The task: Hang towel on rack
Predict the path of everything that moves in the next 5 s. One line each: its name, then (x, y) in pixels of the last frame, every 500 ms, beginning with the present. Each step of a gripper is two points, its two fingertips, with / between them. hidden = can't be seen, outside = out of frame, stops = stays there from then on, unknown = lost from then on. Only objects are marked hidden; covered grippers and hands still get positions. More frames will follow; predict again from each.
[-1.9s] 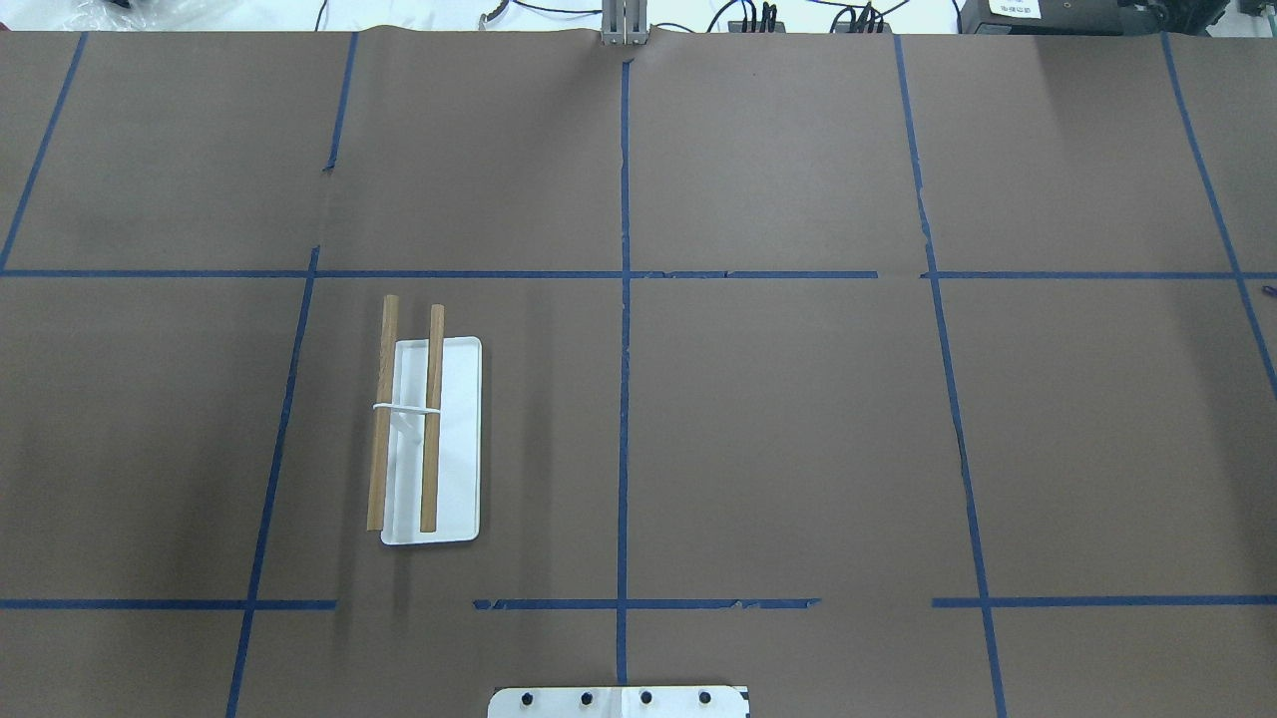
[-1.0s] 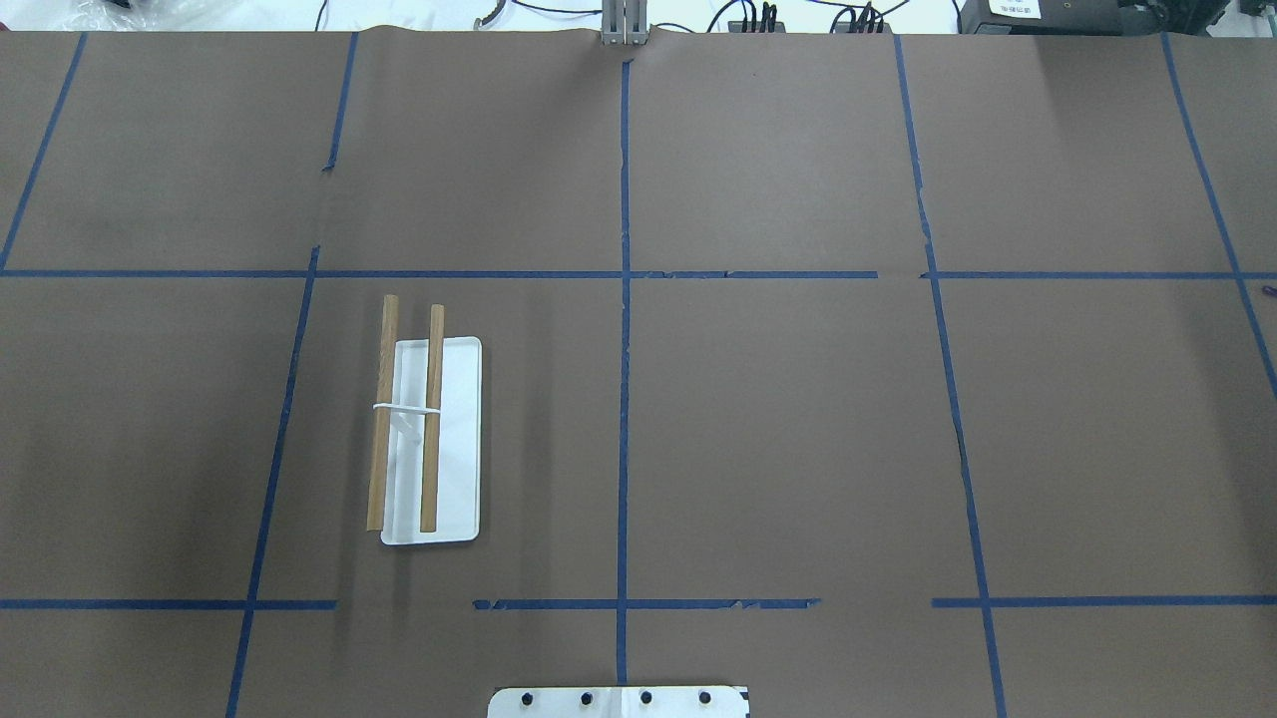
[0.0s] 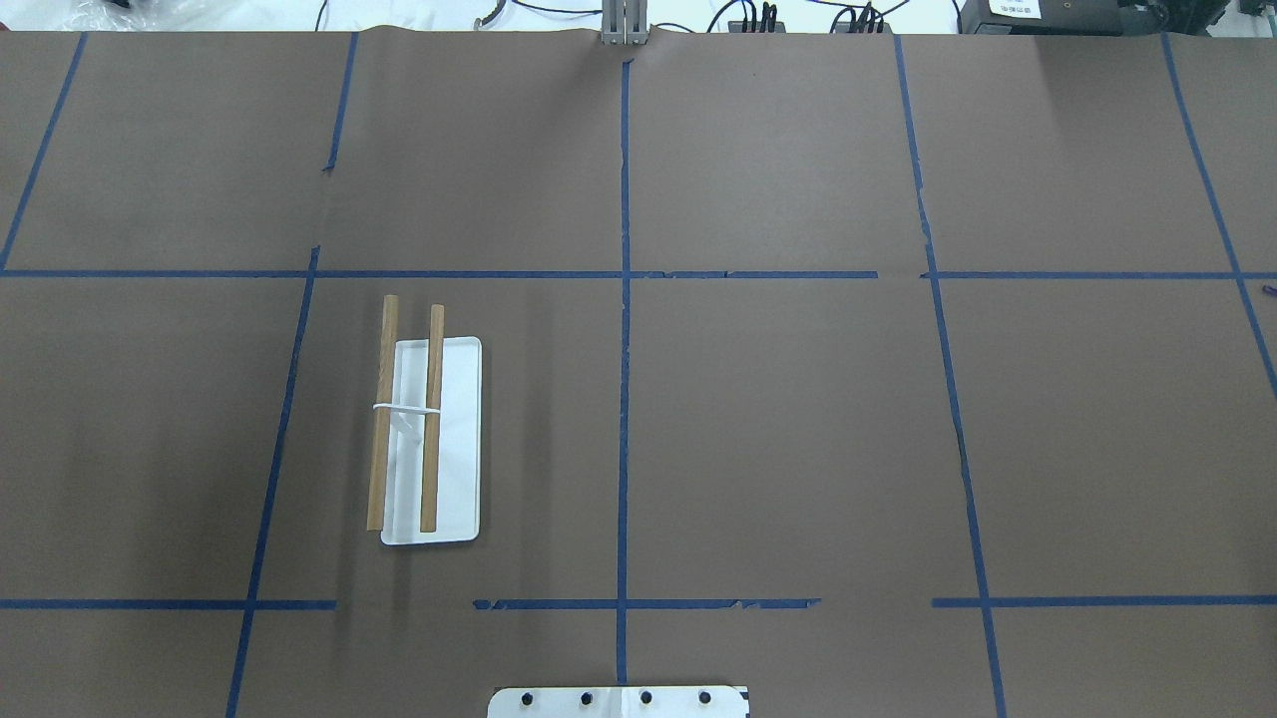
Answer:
purple towel: (1269, 291) (1269, 291) (1269, 291) (1269, 291) (1267, 290) (1261, 288) (1250, 259) (1234, 212) (1217, 161) (1128, 122) (897, 126)
robot's left gripper: outside outside outside outside outside outside outside outside outside outside/(51, 161) (160, 134)/(223, 116)
robot's right gripper: outside outside outside outside outside outside outside outside (1271, 125)/(1275, 123) (1097, 84)/(1102, 84) (880, 90)/(886, 92)

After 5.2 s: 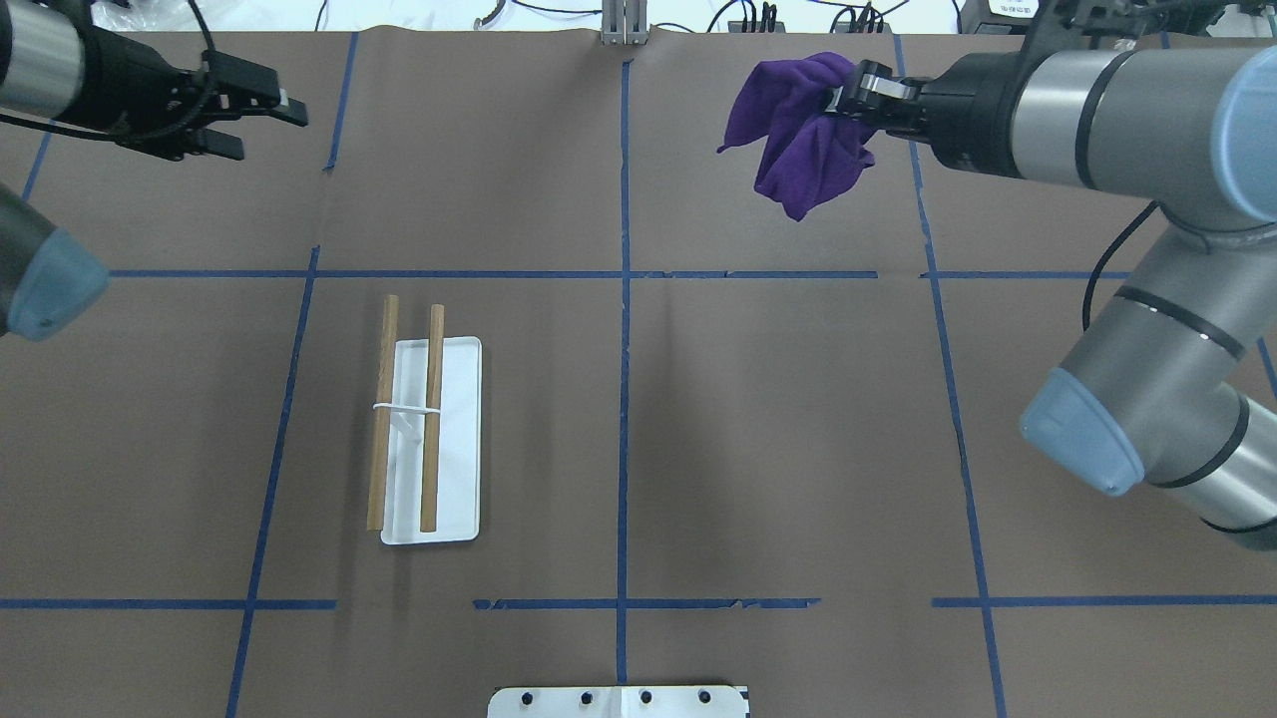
purple towel: (802, 132) (725, 165) (657, 224) (635, 222) (627, 223) (621, 234) (617, 238) (620, 244) (611, 244) (568, 223) (558, 233)
robot's left gripper: (235, 149)/(295, 119) (381, 200)/(433, 138) (471, 225)/(517, 143) (516, 230)/(558, 139) (556, 255)/(600, 162) (567, 255)/(609, 166) (592, 224)/(602, 203) (595, 216)/(596, 213) (595, 213)/(596, 210) (585, 194)/(586, 192) (573, 168)/(574, 166)
robot's right gripper: (822, 101)/(828, 103) (720, 150)/(726, 153) (660, 209)/(667, 211) (643, 195)/(651, 198) (640, 196)/(648, 198) (625, 216)/(633, 218) (624, 214)/(632, 216) (618, 216)/(630, 220) (578, 240)/(650, 257) (573, 316)/(663, 329) (701, 389)/(781, 390)

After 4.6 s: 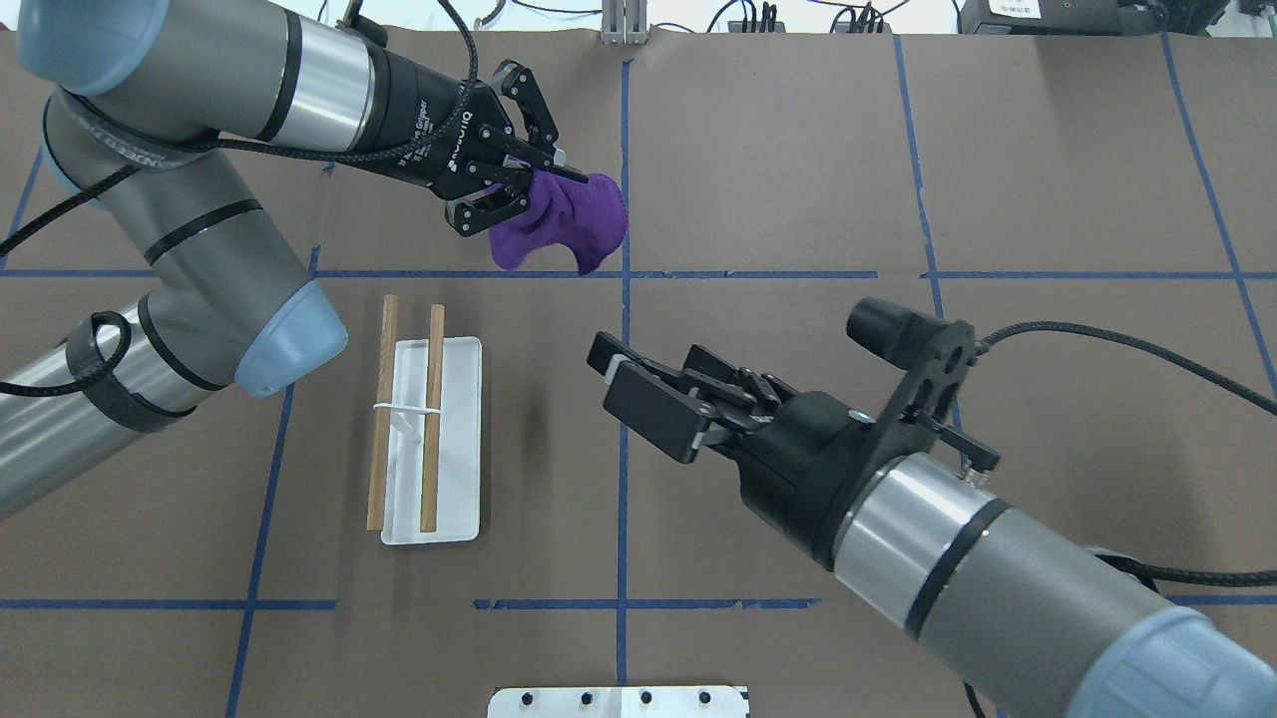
purple towel: (557, 217) (559, 238) (560, 259) (570, 290) (582, 323) (587, 359) (521, 388) (456, 409) (410, 422) (395, 419) (410, 425)
robot's left gripper: (580, 185)/(581, 182) (574, 167)/(575, 164) (564, 164)/(565, 161) (596, 186)/(597, 183) (663, 254)/(664, 251) (603, 292)/(604, 290) (518, 320)/(519, 318) (401, 348)/(402, 346) (300, 376)/(301, 375) (263, 394)/(264, 393) (242, 418)/(278, 385)
robot's right gripper: (598, 343)/(686, 352) (732, 397)/(812, 394) (812, 379)/(893, 363) (888, 337)/(964, 316) (1053, 296)/(1122, 271) (1212, 290)/outside outside outside stops

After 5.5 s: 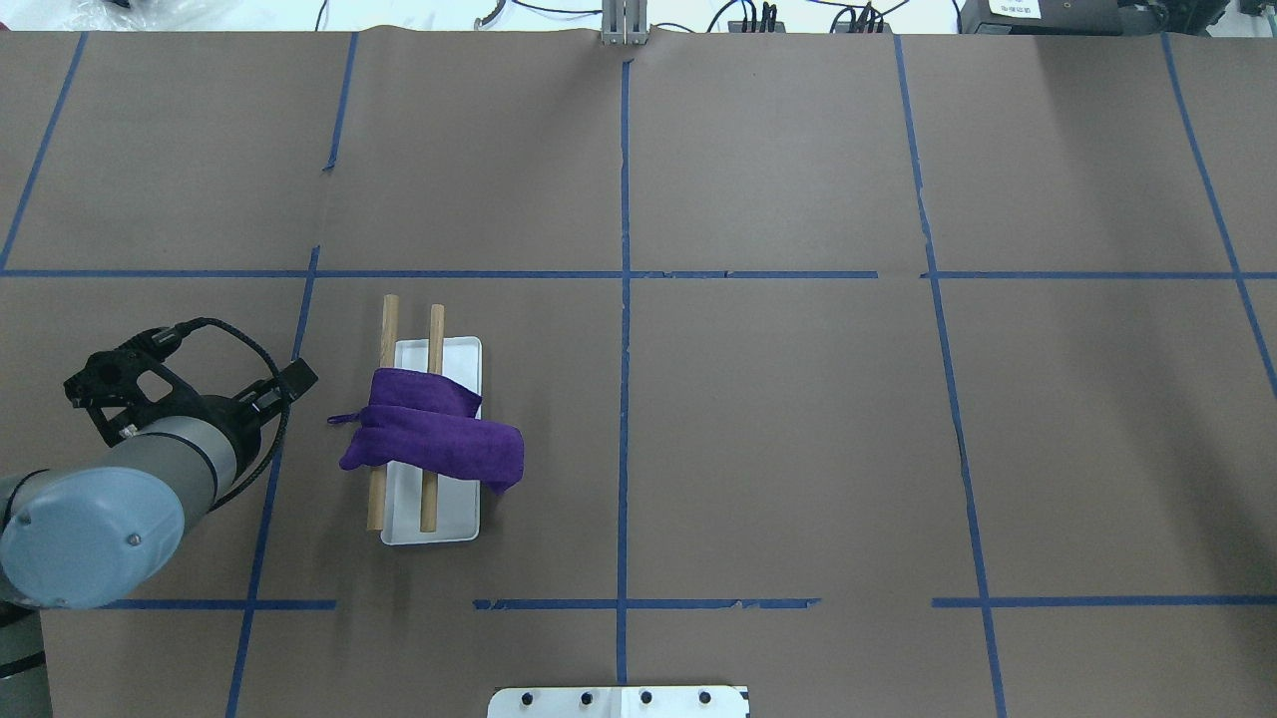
robot's left gripper: (216, 418)/(291, 373) (162, 341)/(251, 315) (38, 255)/(135, 257) outside outside outside outside outside stops

